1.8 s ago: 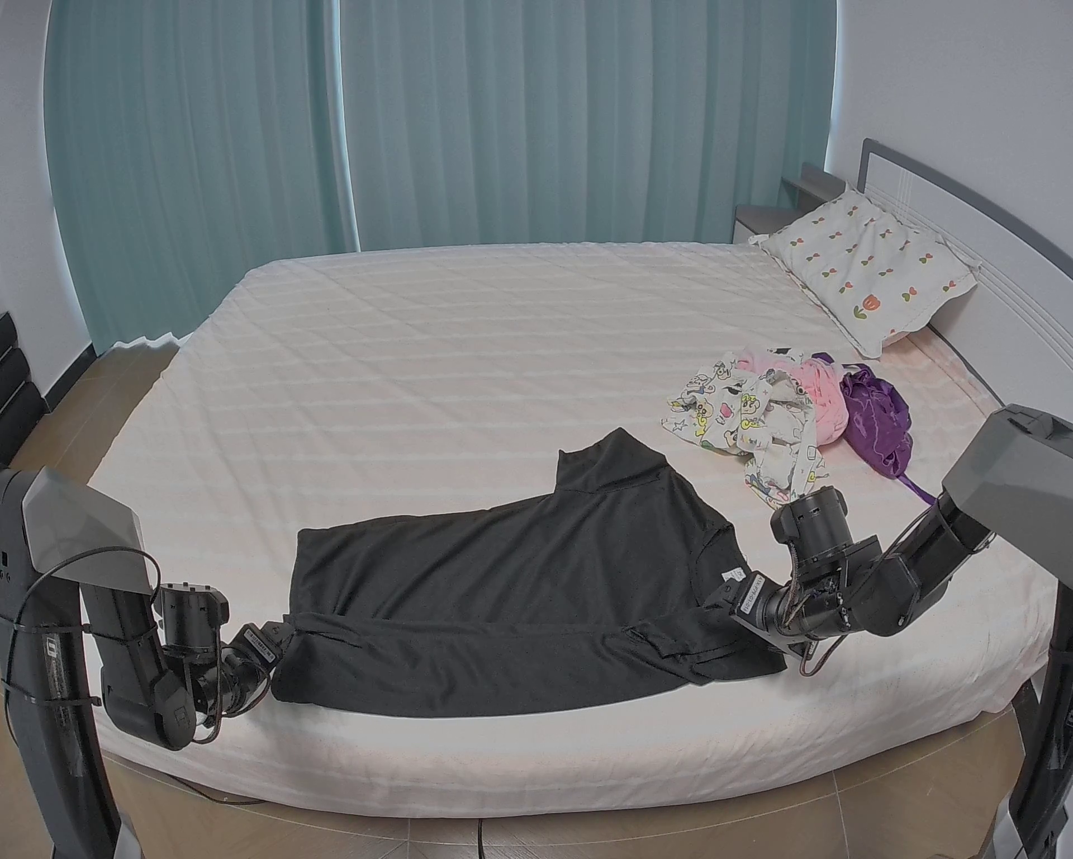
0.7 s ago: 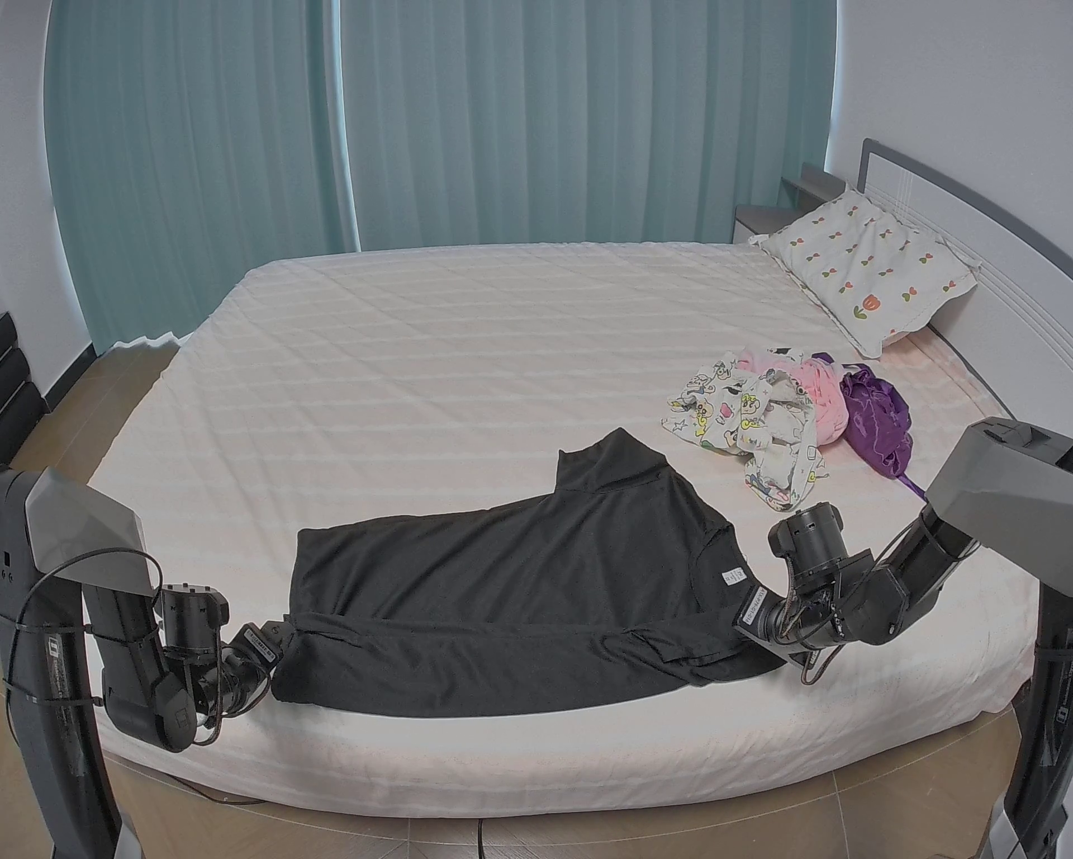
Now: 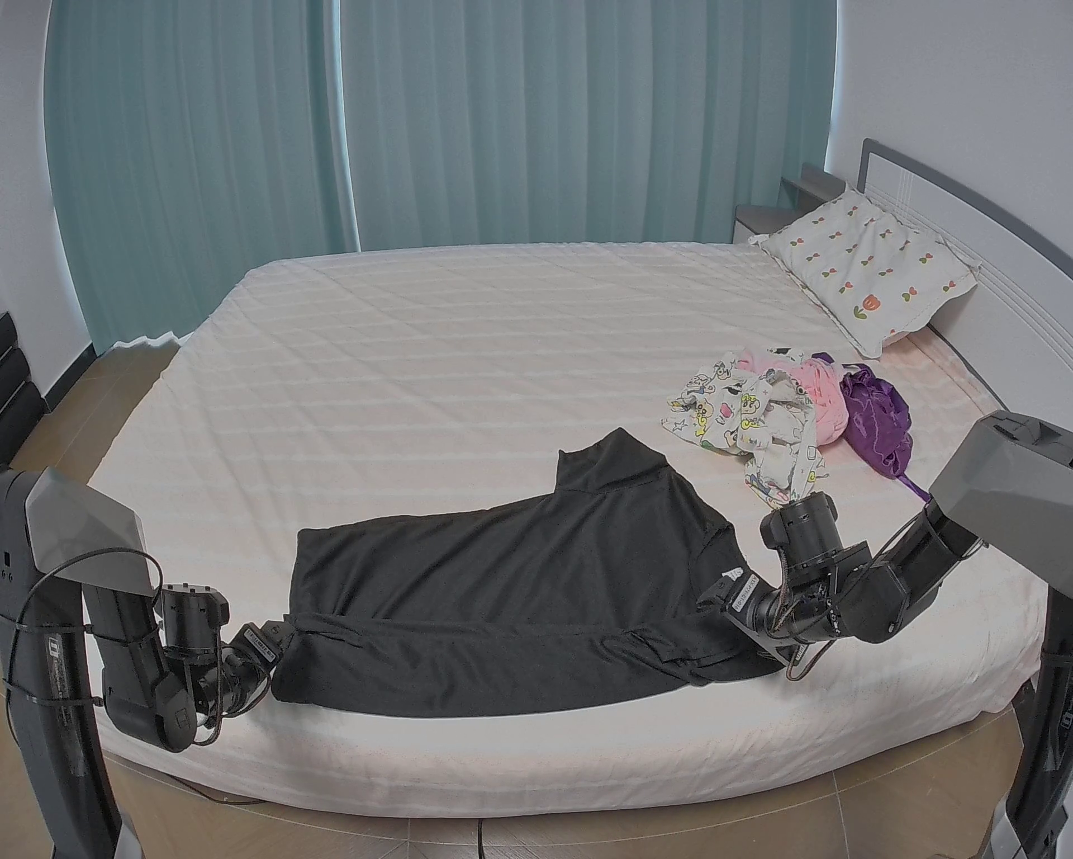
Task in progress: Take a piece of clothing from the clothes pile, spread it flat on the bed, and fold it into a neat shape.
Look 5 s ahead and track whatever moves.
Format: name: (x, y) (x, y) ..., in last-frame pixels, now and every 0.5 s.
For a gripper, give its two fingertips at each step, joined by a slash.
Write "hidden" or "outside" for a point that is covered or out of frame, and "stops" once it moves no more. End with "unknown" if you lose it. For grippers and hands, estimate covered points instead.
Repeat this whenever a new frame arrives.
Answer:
black t-shirt: (540, 604) (540, 604) (540, 605) (540, 605) (540, 606) (541, 606) (542, 605) (542, 604) (542, 614) (542, 634) (542, 650)
robot's left gripper: (249, 678)/(289, 629) (249, 677)/(289, 628) (249, 677)/(288, 629) (249, 678)/(288, 629) (249, 678)/(288, 631) (248, 678)/(288, 629) (248, 677)/(287, 629) (246, 675)/(286, 627) (240, 658)/(278, 607) (250, 662)/(291, 615) (269, 674)/(322, 641)
robot's right gripper: (704, 601)/(760, 647) (727, 626)/(734, 631) (745, 631)/(748, 634) (759, 654)/(762, 656) (729, 647)/(793, 682) (712, 598)/(771, 639) (747, 609)/(750, 611) (751, 610)/(761, 618) (748, 581)/(797, 630) (763, 580)/(806, 634) (748, 599)/(795, 649)

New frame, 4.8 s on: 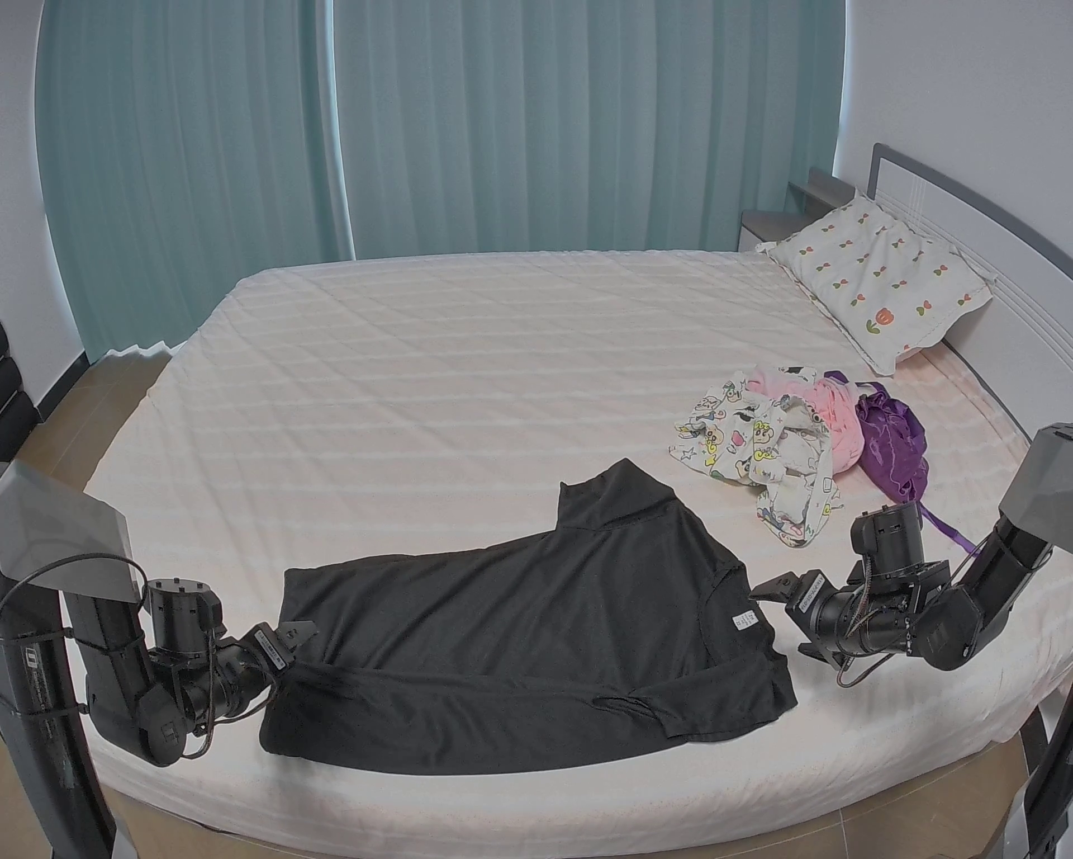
robot's left gripper: (263, 668)/(310, 627) (267, 681)/(324, 652) (288, 666)/(291, 664) (274, 668)/(277, 666) (273, 666)/(275, 664) (270, 664)/(273, 662) (272, 669)/(275, 668) (274, 666)/(277, 664) (245, 680)/(298, 648) (250, 703)/(307, 686) (267, 730)/(285, 726)
robot's right gripper: (755, 593)/(800, 644) (746, 604)/(795, 652) (742, 617)/(798, 650) (719, 640)/(776, 653) (712, 660)/(764, 665) (753, 645)/(757, 646) (755, 611)/(758, 612) (742, 614)/(753, 617) (730, 599)/(778, 621) (745, 607)/(793, 629) (744, 629)/(792, 649)

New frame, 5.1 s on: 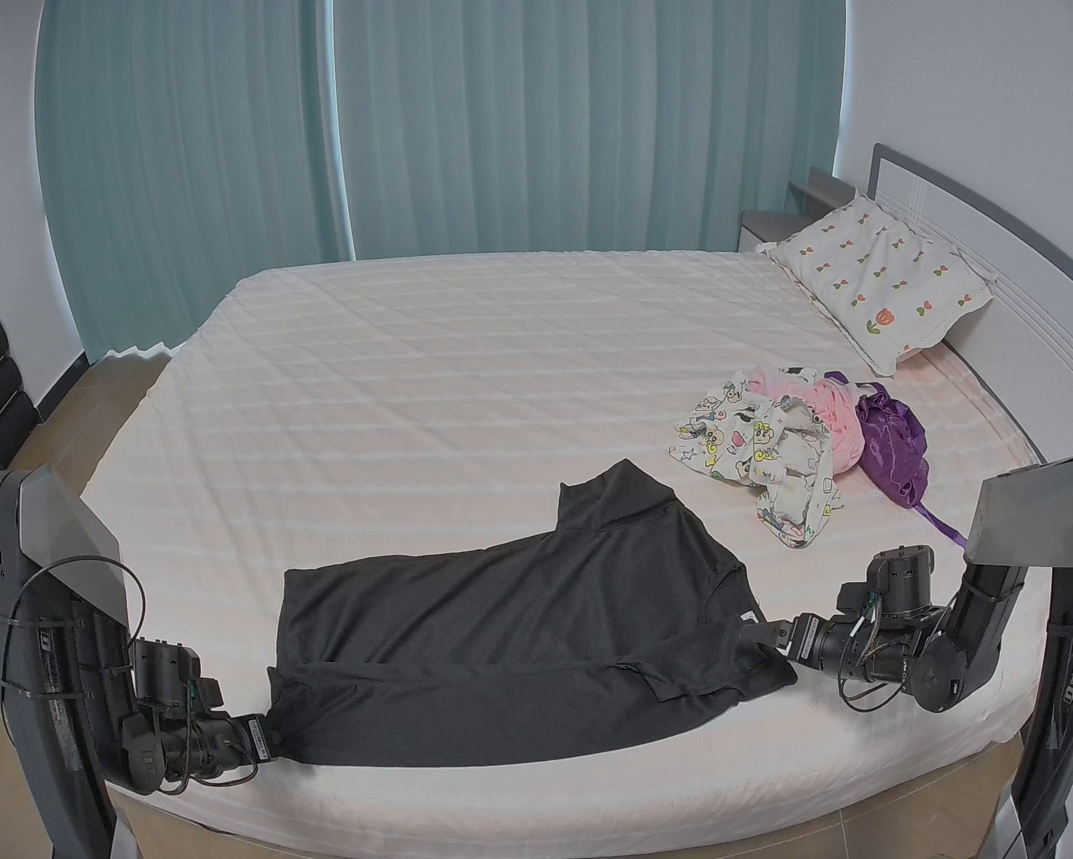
black t-shirt: (538, 646) (537, 646) (536, 646) (536, 646) (536, 646) (536, 646) (536, 647) (536, 650) (536, 654) (525, 671) (511, 692)
robot's left gripper: (272, 737)/(277, 736) (264, 749)/(269, 748) (236, 710)/(292, 690) (256, 672)/(296, 656) (274, 664)/(277, 662) (273, 663)/(275, 661) (271, 663)/(273, 661) (242, 670)/(291, 638) (220, 659)/(267, 620) (226, 668)/(271, 628) (229, 672)/(274, 632)
robot's right gripper: (744, 629)/(792, 649) (745, 630)/(793, 650) (746, 627)/(794, 647) (743, 625)/(791, 645) (729, 610)/(777, 629) (724, 630)/(733, 633) (738, 615)/(741, 616) (723, 602)/(771, 622) (767, 585)/(807, 631) (764, 594)/(804, 640) (760, 598)/(800, 644)

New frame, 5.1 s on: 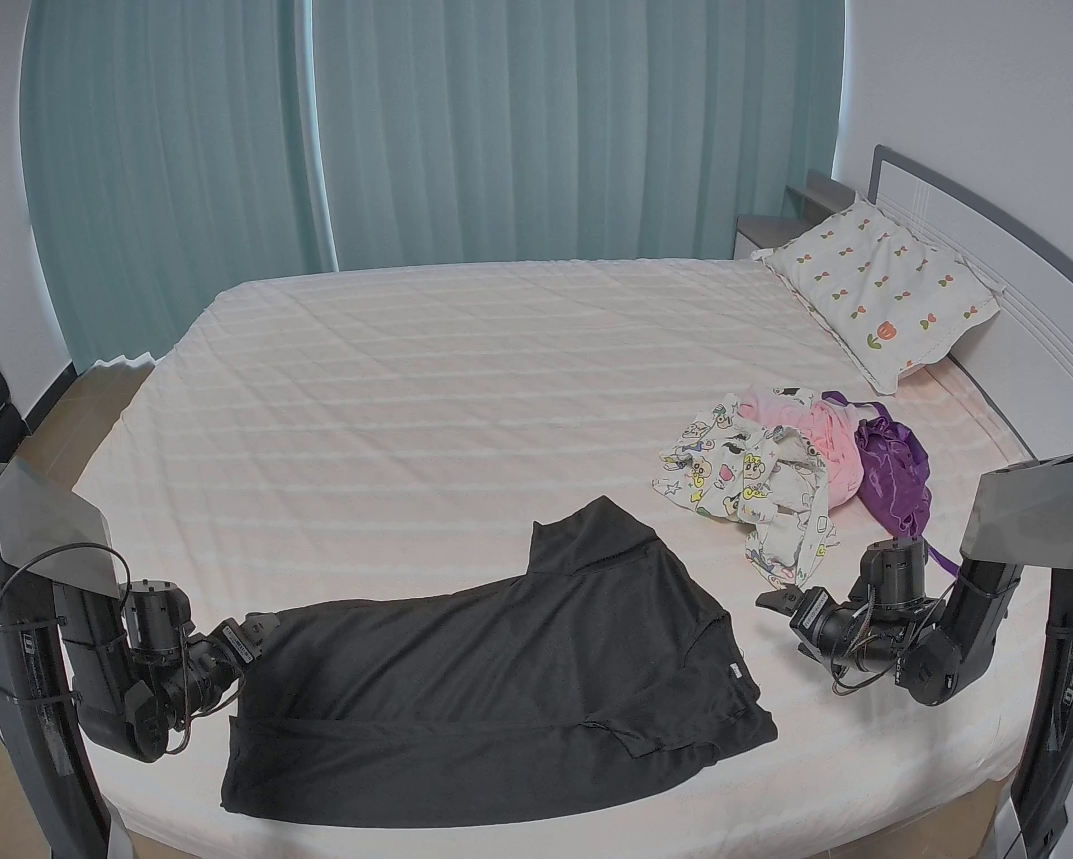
robot's left gripper: (227, 663)/(272, 623) (226, 626)/(274, 589) (233, 625)/(280, 594) (245, 610)/(247, 608) (228, 603)/(230, 600) (227, 602)/(230, 599) (224, 595)/(226, 592) (215, 588)/(218, 585) (215, 602)/(218, 600) (207, 610)/(210, 608) (203, 586)/(205, 583)
robot's right gripper: (761, 599)/(800, 644) (753, 602)/(794, 646) (747, 603)/(789, 647) (711, 548)/(758, 588) (650, 529)/(706, 549) (639, 551)/(687, 564) (674, 552)/(676, 553) (685, 538)/(688, 539) (696, 559)/(699, 560) (708, 563)/(711, 564) (700, 541)/(702, 542)

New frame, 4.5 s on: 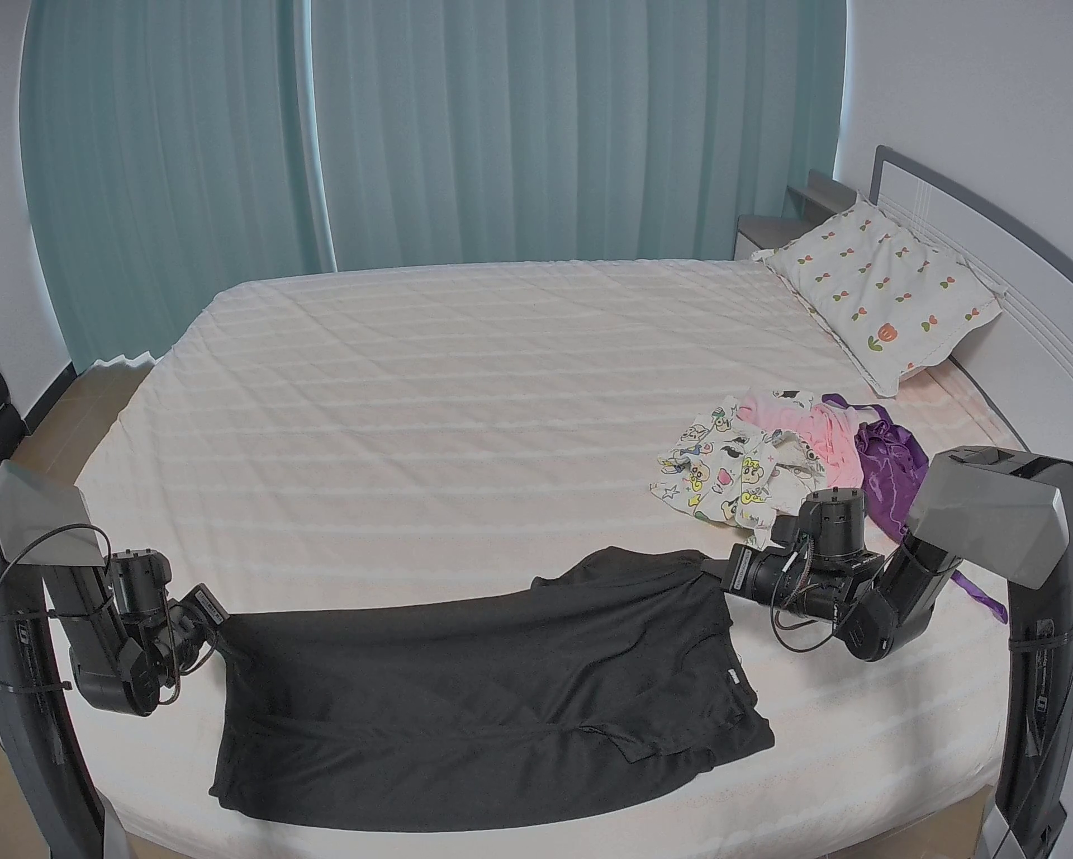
black t-shirt: (498, 705) (493, 691) (490, 700) (495, 713) (500, 727) (501, 730) (501, 730) (501, 730) (501, 730) (496, 735) (494, 738)
robot's left gripper: (207, 610)/(210, 608) (203, 586)/(205, 583) (200, 596)/(202, 594) (206, 659)/(209, 657) (197, 712)/(234, 695) (186, 712)/(229, 675) (208, 692)/(241, 642) (211, 696)/(244, 647) (210, 698)/(244, 648) (214, 707)/(248, 659) (214, 713)/(249, 665)
robot's right gripper: (708, 563)/(711, 564) (700, 541)/(702, 542) (711, 558)/(713, 559) (731, 635)/(734, 635) (723, 677)/(749, 676) (701, 617)/(754, 622) (654, 625)/(709, 631) (651, 642)/(700, 647) (684, 648)/(687, 648) (711, 665)/(714, 665) (729, 700)/(732, 700)

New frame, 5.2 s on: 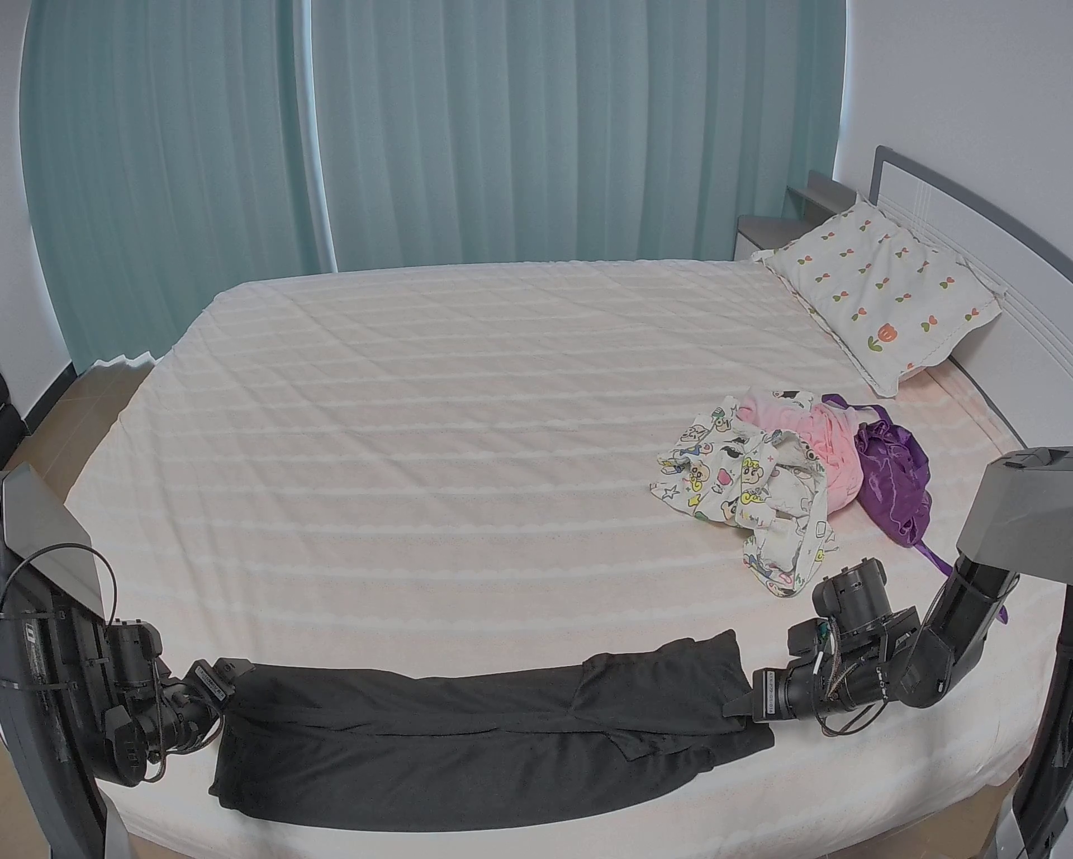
black t-shirt: (493, 738) (493, 737) (493, 709) (493, 675) stops
robot's left gripper: (214, 715)/(249, 667) (213, 719)/(251, 675) (214, 723)/(251, 677) (194, 633)/(230, 587) (228, 617)/(270, 576) (245, 605)/(249, 601) (234, 606)/(236, 603) stops
robot's right gripper: (726, 707)/(735, 708) (710, 667)/(767, 689) (723, 646)/(769, 682) (724, 647)/(769, 684) (720, 657)/(766, 691) (720, 655)/(765, 690) (708, 612)/(755, 647) (687, 583)/(739, 611) (694, 589)/(724, 603) (716, 573)/(719, 575) (689, 563)/(737, 591)

